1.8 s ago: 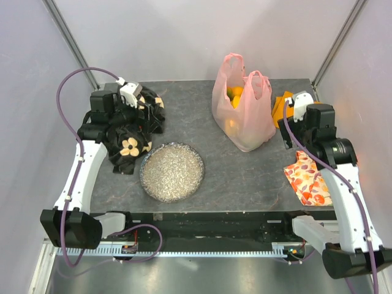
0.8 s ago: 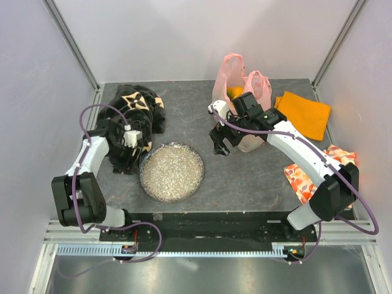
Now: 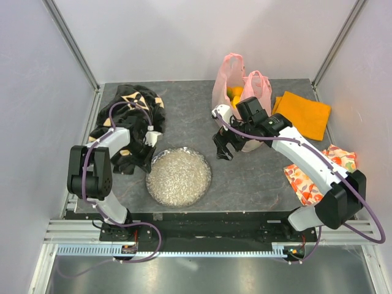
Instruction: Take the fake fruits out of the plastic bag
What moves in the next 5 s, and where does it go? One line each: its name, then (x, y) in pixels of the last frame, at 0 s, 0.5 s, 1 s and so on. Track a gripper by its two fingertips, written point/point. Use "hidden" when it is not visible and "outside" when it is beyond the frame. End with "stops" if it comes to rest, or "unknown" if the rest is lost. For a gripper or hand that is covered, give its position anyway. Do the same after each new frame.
speckled round plate: (178, 177) (185, 187) (194, 187) (206, 180) (209, 177) stops
pink plastic bag: (243, 106) (243, 106) (243, 106) (243, 106) (243, 106) (243, 106) (243, 106) (239, 100) (220, 92) (198, 103) (201, 122)
yellow banana bunch: (234, 110) (234, 110) (234, 110) (234, 110) hidden (234, 110) (234, 110) (234, 111) (216, 107) (192, 114) (191, 127)
small green watermelon: hidden hidden hidden hidden hidden hidden hidden hidden (249, 126) hidden (219, 122)
robot's left gripper: (148, 171)/(149, 171) (164, 167)/(164, 167) (173, 165)/(173, 165) (186, 158)/(186, 158) (179, 148)/(185, 146) (187, 66)/(199, 74) (218, 69)/(231, 75) (225, 57)/(225, 57) (183, 40)/(183, 40) (174, 101)/(174, 101) (166, 128)/(166, 128)
robot's right gripper: (217, 157)/(227, 142) (220, 158)/(230, 143) (222, 158)/(233, 143) (225, 160)/(236, 145) (221, 138)/(234, 122) (250, 86)/(275, 77) (253, 85)/(277, 82) (238, 83)/(251, 82) (242, 45)/(242, 45) (250, 106)/(250, 106) (242, 100)/(256, 93)

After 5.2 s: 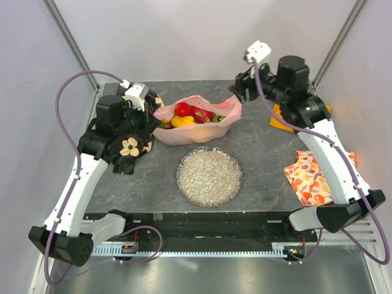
yellow banana bunch: (186, 124) (192, 129) (191, 129) (192, 129) (194, 128) (198, 118) (197, 118) (203, 157) (202, 170) (201, 178) (198, 182)
red round fruit: (183, 110) (191, 113) (189, 113) hidden hidden (185, 114) (185, 113) stops
robot's left gripper: (161, 122)/(161, 122) (162, 133)/(162, 133) (160, 126)/(160, 126) (158, 126)/(158, 126) (158, 126)/(158, 126) (159, 121)/(159, 121) (159, 111)/(160, 111) (158, 105)/(160, 106) stops
robot's right gripper: (228, 87)/(240, 76) (205, 136)/(209, 130) (205, 145)/(210, 137) (188, 129)/(197, 117) (187, 133)/(193, 125) (199, 111)/(206, 101) (202, 127)/(205, 113) (205, 178)/(205, 165) (203, 174)/(205, 160) (196, 183)/(204, 172) (187, 182)/(197, 173)

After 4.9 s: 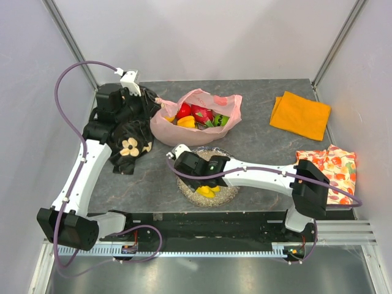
pink plastic bag: (195, 118) (196, 119) (196, 120) (196, 121) (200, 121) (222, 124) (218, 123) (218, 120) (216, 117) stops
yellow banana bunch: (200, 182) (194, 183) (191, 183) stops
red dragon fruit: (203, 116) (203, 116) hidden (203, 116) (203, 116) (222, 123) (222, 122) (221, 118) (221, 114) (221, 109) (211, 143)
small green watermelon: (221, 121) (221, 121) hidden (221, 121) (221, 121) (239, 129) (241, 126) hidden hidden (239, 119) (239, 119)
yellow bell pepper: (186, 123) (186, 123) (186, 124) (187, 124) (188, 124) hidden (209, 125) (208, 123) (206, 122) (203, 122) (202, 122)
red round fruit: (184, 111) (185, 111) hidden (186, 112) (189, 114) hidden hidden hidden hidden hidden (205, 111)
robot's left gripper: (157, 105)/(160, 106) (159, 107)/(162, 107) (161, 108)/(163, 109) (164, 111)/(164, 111) (167, 121)/(167, 121) (183, 131)/(183, 131) (184, 122)/(184, 122) (184, 123)/(184, 123) (185, 118)/(185, 118) (186, 109)/(186, 109) (184, 104)/(184, 104)
robot's right gripper: (191, 183)/(200, 174) (176, 191)/(191, 177) (176, 185)/(190, 172) (188, 117)/(198, 108) (232, 124)/(235, 121) (254, 130)/(262, 125) (223, 130)/(234, 123) (224, 127)/(230, 124) (227, 113)/(227, 113) (228, 109)/(228, 109) (223, 149)/(223, 149)

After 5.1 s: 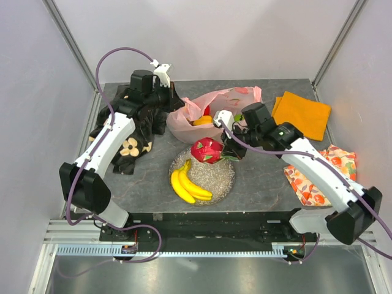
red dragon fruit: (209, 151) (204, 153) (196, 152) stops
robot's left gripper: (184, 104)/(184, 104) (184, 104)/(184, 104) (184, 106)/(184, 106) (183, 106)/(183, 106) (184, 106)/(184, 106) (183, 112)/(183, 112) (180, 123)/(180, 123) (182, 123)/(182, 123) (183, 123)/(183, 123) (185, 124)/(185, 124) (186, 122)/(186, 122)
robot's right gripper: (221, 153)/(221, 153) (213, 155)/(213, 155) (207, 155)/(207, 155) (206, 164)/(209, 155) (212, 146)/(217, 131) (219, 124)/(221, 121) (229, 138)/(232, 133) (209, 124)/(217, 115) (239, 135)/(249, 125) (236, 123)/(246, 113) (238, 107)/(240, 105)

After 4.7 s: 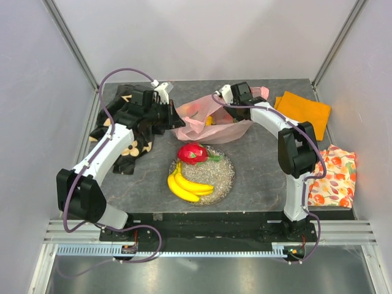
small green watermelon: (238, 119) (239, 121) hidden (243, 126) (242, 126) (242, 125) (242, 124) (243, 124) (242, 125) (234, 124) (222, 136)
robot's left gripper: (185, 124)/(185, 124) (186, 119)/(186, 119) (187, 118)/(187, 118) (187, 121)/(187, 121) (188, 120)/(188, 120) (188, 120)/(188, 120) (188, 120)/(188, 120) (188, 119)/(188, 119) (188, 119)/(188, 119) (189, 118)/(189, 118) (191, 111)/(191, 111)
robot's right gripper: (239, 118)/(244, 113) (237, 95)/(239, 93) (228, 125)/(232, 121) (238, 137)/(243, 132) (229, 126)/(239, 118) (236, 123)/(246, 115) (240, 108)/(241, 108) (233, 127)/(244, 118) (234, 128)/(245, 119) (228, 109)/(239, 101) (205, 146)/(210, 134)

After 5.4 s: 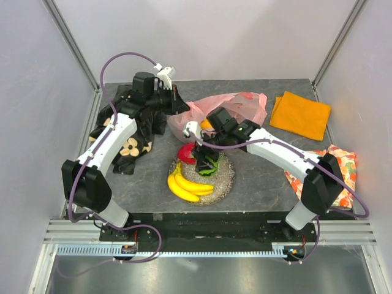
pink plastic bag: (217, 118) (217, 117) (217, 118) (217, 118) (217, 118) (217, 118) (217, 118) (217, 119) (217, 121) (214, 126) (216, 126)
small green watermelon: (207, 166) (201, 171) (197, 173) (198, 173) (204, 174) (201, 175) (199, 175) (196, 175) stops
robot's left gripper: (190, 108)/(190, 108) (188, 109)/(188, 109) (187, 113)/(187, 113) (187, 113)/(187, 113) (187, 113)/(187, 113) (187, 115)/(187, 115) (186, 116)/(186, 116) (187, 116)/(187, 116) (187, 119)/(187, 119) (179, 120)/(179, 120) (179, 124)/(179, 124)
robot's right gripper: (196, 169)/(198, 157) (191, 176)/(191, 163) (188, 179)/(189, 166) (184, 177)/(187, 161) (202, 158)/(203, 151) (222, 177)/(222, 177) (215, 175)/(215, 175) (209, 176)/(209, 174) (216, 125)/(217, 119) (232, 154)/(234, 151) (216, 132)/(222, 121)

